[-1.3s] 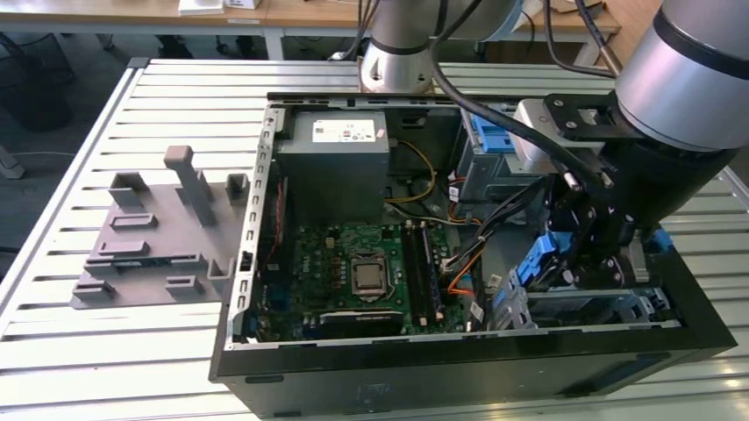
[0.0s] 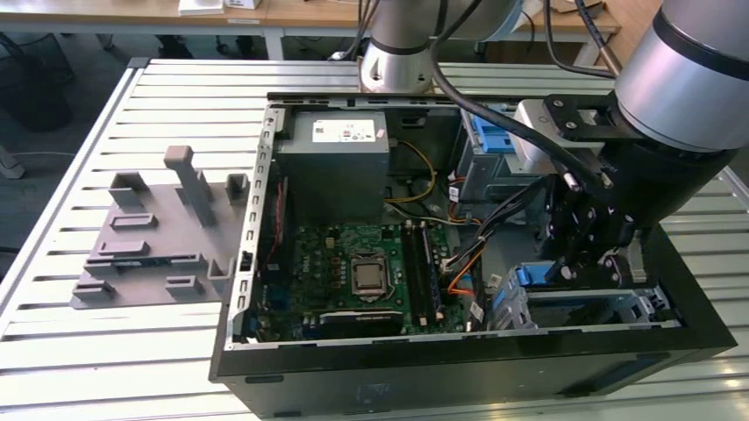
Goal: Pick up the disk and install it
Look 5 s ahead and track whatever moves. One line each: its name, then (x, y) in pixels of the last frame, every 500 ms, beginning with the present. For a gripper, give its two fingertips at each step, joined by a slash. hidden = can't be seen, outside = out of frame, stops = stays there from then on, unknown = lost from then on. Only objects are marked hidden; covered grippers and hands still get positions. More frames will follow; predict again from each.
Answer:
gripper: (548, 253)/(559, 283) (552, 264)/(555, 272) (553, 268)/(553, 269) (553, 268)/(553, 269) (553, 268)/(553, 269) (555, 268)/(555, 269) (562, 268)/(562, 268) (567, 268)/(567, 268) (572, 267)/(572, 268) (579, 267)/(580, 268) (582, 267)/(582, 267)

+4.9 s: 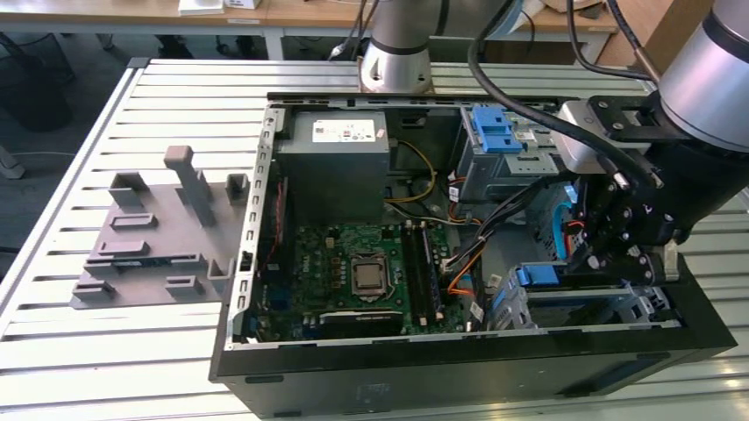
gripper: (581, 267)/(582, 267) (583, 264)/(584, 265) (586, 261)/(586, 262) (588, 258)/(589, 259) (590, 256)/(591, 256) (593, 252)/(593, 253) (592, 246)/(593, 247) (592, 240)/(592, 240) (592, 235)/(592, 235) stops

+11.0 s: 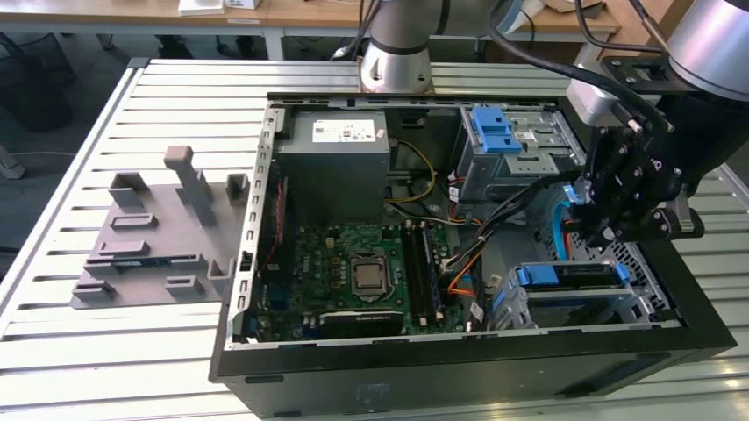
gripper: (588, 225)/(597, 243) (588, 223)/(597, 242) (587, 224)/(596, 242) (586, 226)/(595, 244) (589, 232)/(592, 239) (590, 233)/(592, 239) (592, 238)/(594, 244) (593, 245)/(596, 251) (592, 247)/(595, 253) (587, 248)/(590, 254) (588, 253)/(590, 258)

